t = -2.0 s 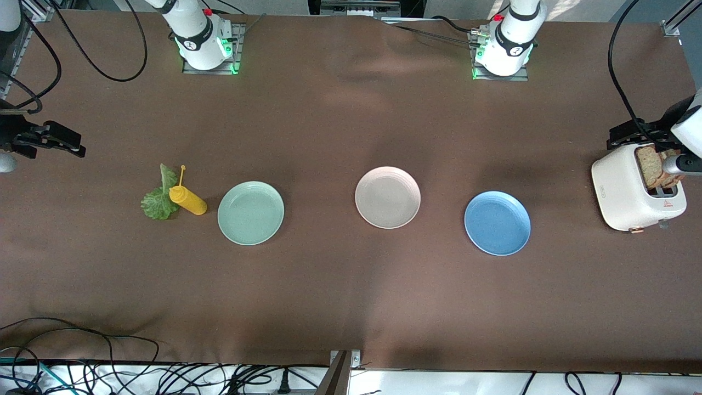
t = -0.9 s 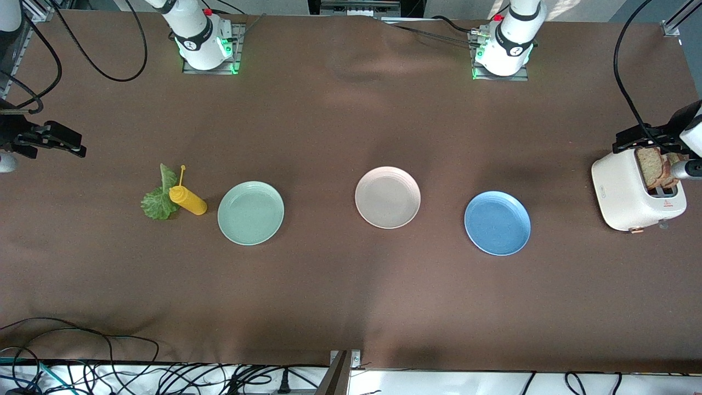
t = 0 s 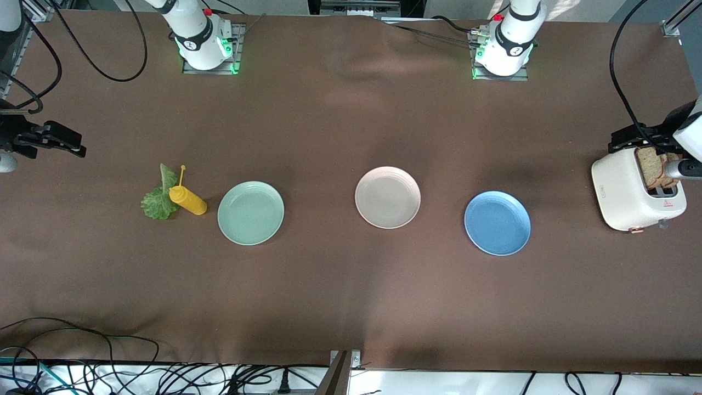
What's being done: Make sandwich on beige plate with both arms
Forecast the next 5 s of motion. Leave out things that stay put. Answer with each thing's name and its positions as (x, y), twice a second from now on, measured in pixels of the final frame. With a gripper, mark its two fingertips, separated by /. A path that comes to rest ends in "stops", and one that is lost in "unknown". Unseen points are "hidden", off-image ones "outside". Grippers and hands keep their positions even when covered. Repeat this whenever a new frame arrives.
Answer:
robot's left gripper: (611, 149)/(655, 150) (611, 149)/(655, 150) (611, 149)/(655, 150) (612, 149)/(656, 150) (613, 149)/(657, 150) (618, 149)/(662, 149) (625, 148)/(668, 148) (638, 149)/(677, 144) (639, 155)/(674, 148) (637, 162)/(672, 158) (636, 165)/(670, 162)
robot's right gripper: (37, 154)/(82, 153) (37, 154)/(81, 153) (36, 154)/(80, 153) (35, 153)/(80, 153) (35, 153)/(80, 153) (35, 153)/(80, 153) (35, 150)/(80, 150) (32, 137)/(78, 136) stops

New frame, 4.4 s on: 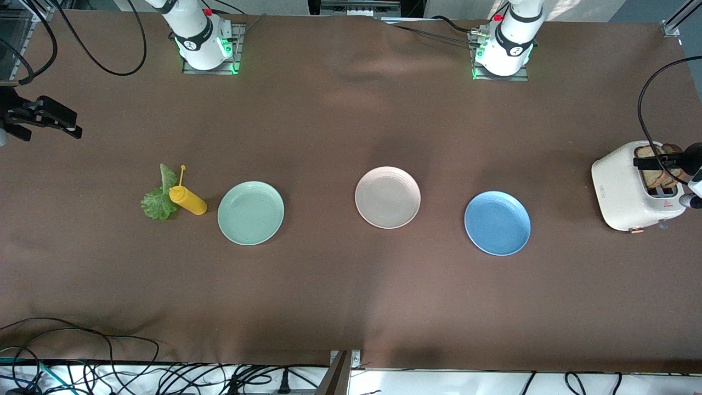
bread slice: (649, 168) (649, 168) (649, 168) (649, 168) (649, 168) (649, 168) (649, 168) (649, 168) (650, 166) (648, 159) (603, 165)
robot's left gripper: (636, 162)/(672, 157) (636, 165)/(670, 162) (639, 163)/(674, 161) (638, 163)/(673, 162) (638, 163)/(674, 162) (637, 163)/(672, 162) (633, 164)/(666, 163) (639, 163)/(654, 163) (651, 160)/(656, 161) (654, 148)/(657, 148) (616, 156)/(618, 156)

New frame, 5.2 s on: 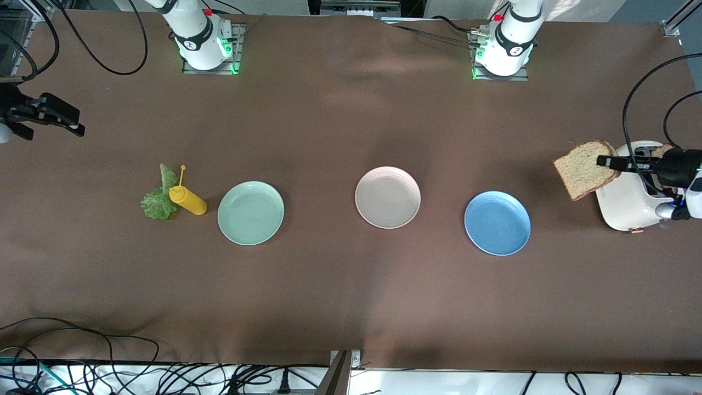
bread slice: (586, 169) (533, 185) (467, 202) (432, 205) (398, 208) (384, 205) (380, 199) (385, 197) (391, 198) stops
robot's left gripper: (596, 160)/(599, 160) (542, 178)/(544, 178) (475, 192)/(478, 192) (412, 203)/(415, 203) (393, 201)/(395, 201) (387, 196)/(389, 196) (384, 191)/(387, 190) (384, 198)/(399, 189) (410, 213)/(431, 198) (472, 215)/(495, 199) (551, 191)/(579, 180)
robot's right gripper: (33, 135)/(80, 132) (32, 136)/(79, 133) (35, 139)/(82, 136) (36, 144)/(82, 142) (38, 147)/(84, 145) (38, 147)/(84, 145) (38, 147)/(84, 145) (39, 149)/(85, 147) (42, 151)/(87, 148) (44, 152)/(90, 149) (71, 171)/(113, 168)

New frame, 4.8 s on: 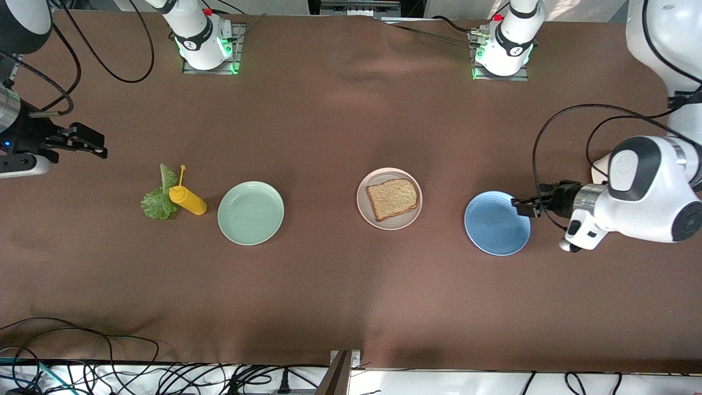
green lettuce leaf: (161, 195) (161, 195) (161, 195) (161, 195) (161, 195) (161, 195) (160, 194) (146, 195) (132, 195) (110, 197) (119, 200)
robot's left gripper: (515, 200)/(542, 187) (578, 182)/(611, 171) (603, 157)/(641, 146) (609, 146)/(648, 135) (599, 137)/(642, 128) (602, 135)/(647, 125) (610, 139)/(656, 137) (613, 138)/(656, 141) (604, 138)/(648, 141) stops
robot's right gripper: (59, 159)/(103, 155) (67, 177)/(107, 176) (61, 182)/(97, 185) (62, 183)/(95, 184) (108, 194)/(135, 196) (149, 192)/(174, 195) (160, 191)/(169, 191) (154, 189)/(156, 189) (133, 190)/(136, 190) (101, 191)/(104, 191) (118, 195)/(121, 196)

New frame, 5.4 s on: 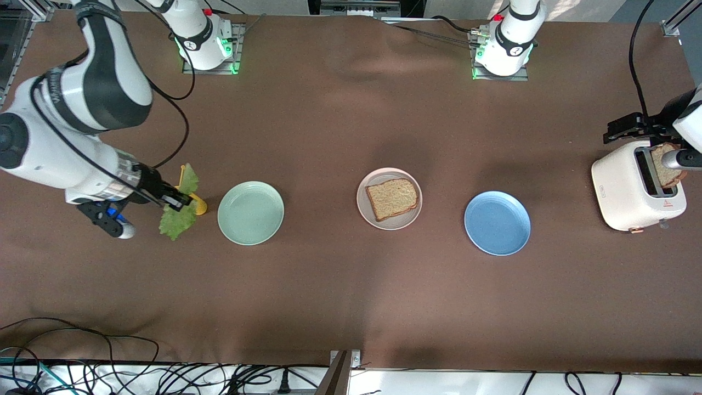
green lettuce leaf: (180, 205) (273, 207) (331, 202) (374, 192) (387, 194) stops
robot's right gripper: (184, 199)/(186, 201) (278, 205)/(279, 207) (358, 200)/(359, 202) (391, 186)/(393, 189) (380, 186)/(390, 201) (367, 187)/(386, 208) (339, 196)/(366, 212) (310, 189)/(343, 198) (253, 209)/(290, 206) (188, 215)/(227, 203) (143, 198)/(173, 177)

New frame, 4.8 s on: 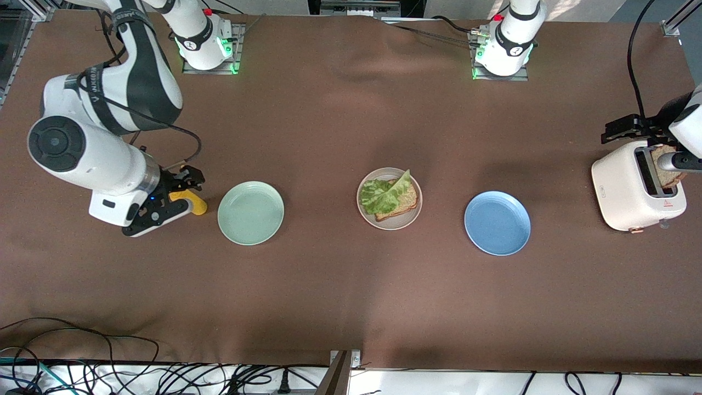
yellow mustard bottle: (188, 200) (188, 200) (188, 200) (188, 200) (188, 200) (189, 200) (197, 205) (215, 209) (247, 212) (281, 203) (310, 193)
robot's right gripper: (160, 204)/(196, 188) (124, 197)/(145, 171) (146, 204)/(152, 174) (175, 214)/(177, 185) (182, 215)/(184, 186) (192, 208)/(193, 194) (196, 212)/(197, 203) (220, 212)/(220, 210) (265, 215)/(265, 213) (292, 206)/(292, 204) (319, 194)/(319, 193)

